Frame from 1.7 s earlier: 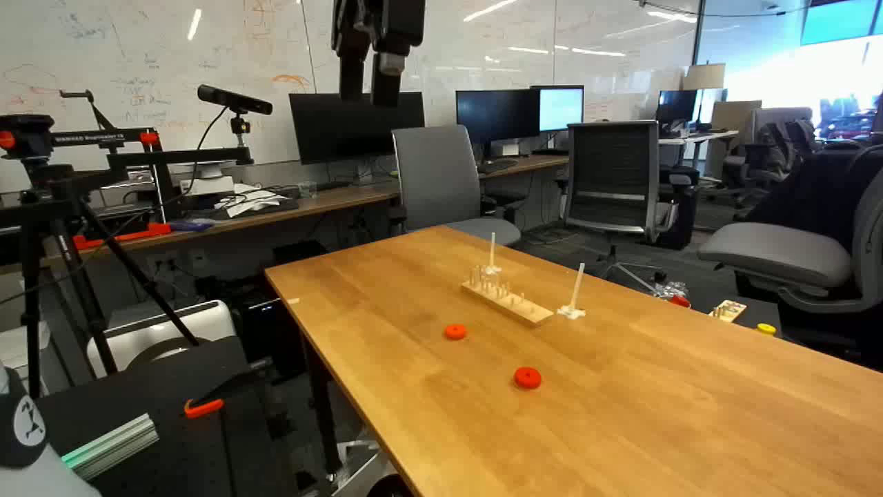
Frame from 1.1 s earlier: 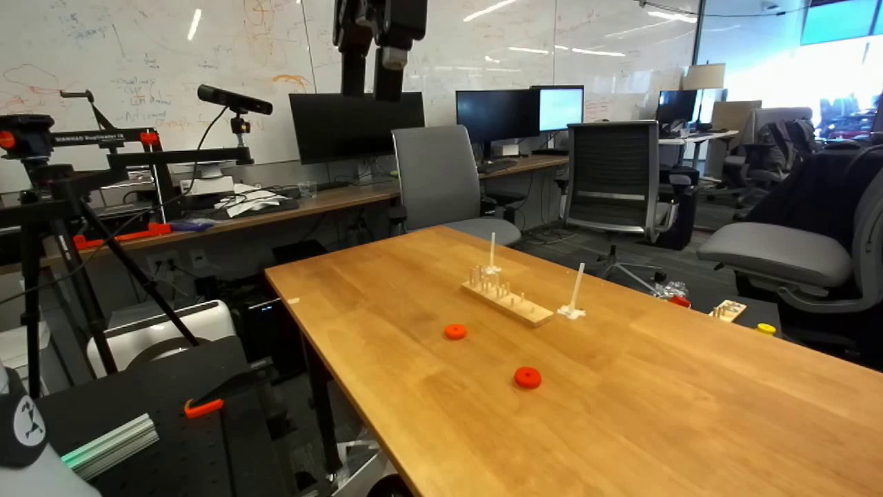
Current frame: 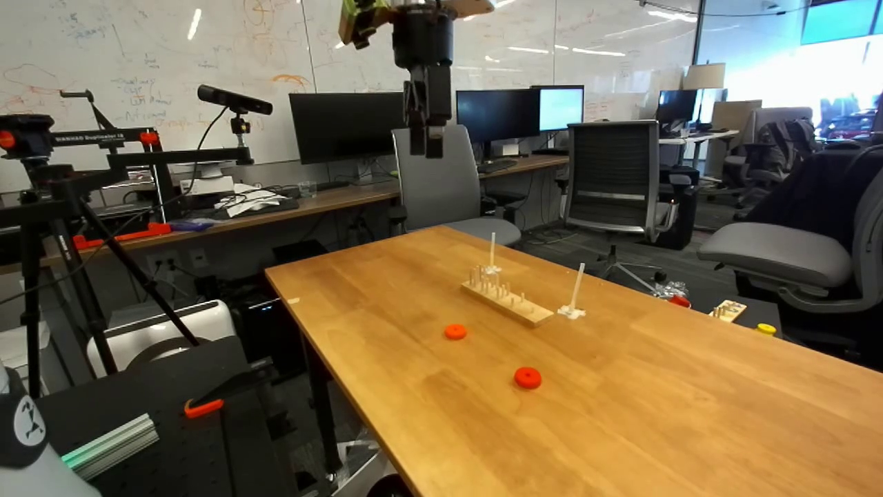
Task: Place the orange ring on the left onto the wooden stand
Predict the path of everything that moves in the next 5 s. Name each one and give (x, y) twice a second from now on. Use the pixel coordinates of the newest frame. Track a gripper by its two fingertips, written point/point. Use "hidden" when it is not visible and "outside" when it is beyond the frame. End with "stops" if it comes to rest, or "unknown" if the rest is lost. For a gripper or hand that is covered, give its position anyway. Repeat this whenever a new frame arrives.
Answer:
gripper: (436, 158)/(420, 156) (447, 175)/(432, 171) (471, 239)/(463, 234) (485, 280)/(474, 280) (520, 301)/(499, 315) (504, 290)/(481, 291) (492, 292)/(465, 288) (475, 303)/(448, 290) (467, 326)/(440, 308) (469, 341)/(443, 320) (467, 343)/(443, 321)

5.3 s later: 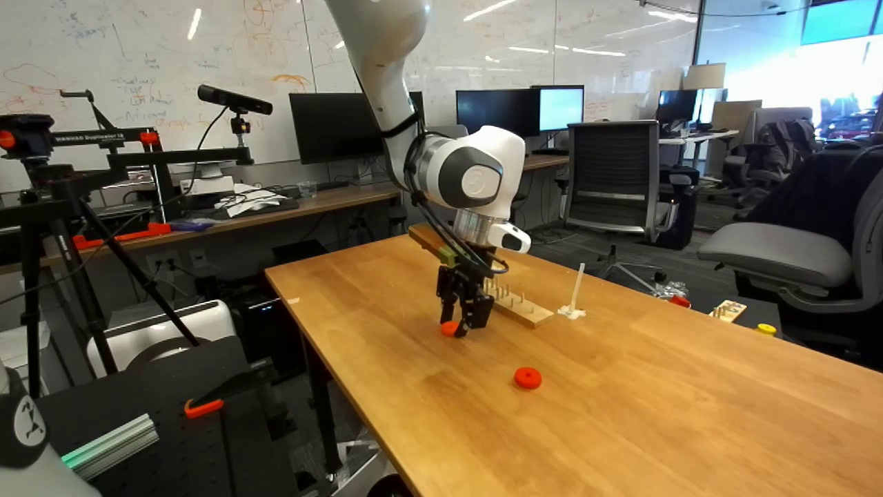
orange ring: (451, 329) (441, 331) (436, 314) (440, 275) (457, 248) (481, 255) (491, 266) (498, 275) (502, 283) (505, 287) (508, 290)
gripper: (459, 339)/(445, 325) (447, 341)/(436, 329) (441, 322)/(430, 311) (445, 281)/(437, 271) (463, 252)/(456, 243) (487, 262)/(481, 252) (495, 275)/(490, 264) (503, 284)/(499, 273) (507, 292)/(503, 281) (510, 296)/(506, 285) (514, 299)/(510, 288)

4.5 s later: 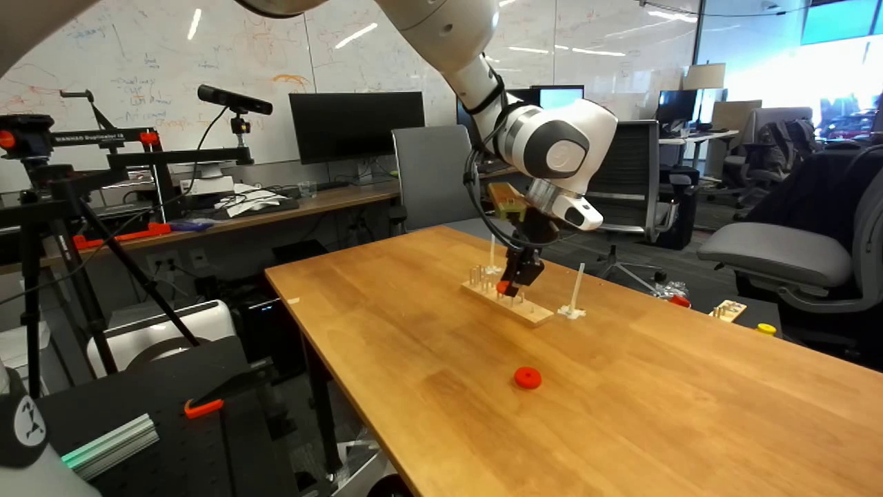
orange ring: (505, 287) (508, 290) (512, 293) (512, 293) (512, 293) (512, 293) (512, 294) (508, 300) (504, 306) stops
gripper: (510, 296)/(506, 285) (514, 299)/(510, 288) (517, 302)/(513, 290) (517, 302)/(513, 291) (517, 302)/(513, 291) (517, 303)/(513, 292) (516, 303)/(513, 292) (511, 312)/(508, 301) (510, 316)/(504, 297) (497, 301)/(483, 276) (455, 277)/(437, 258)

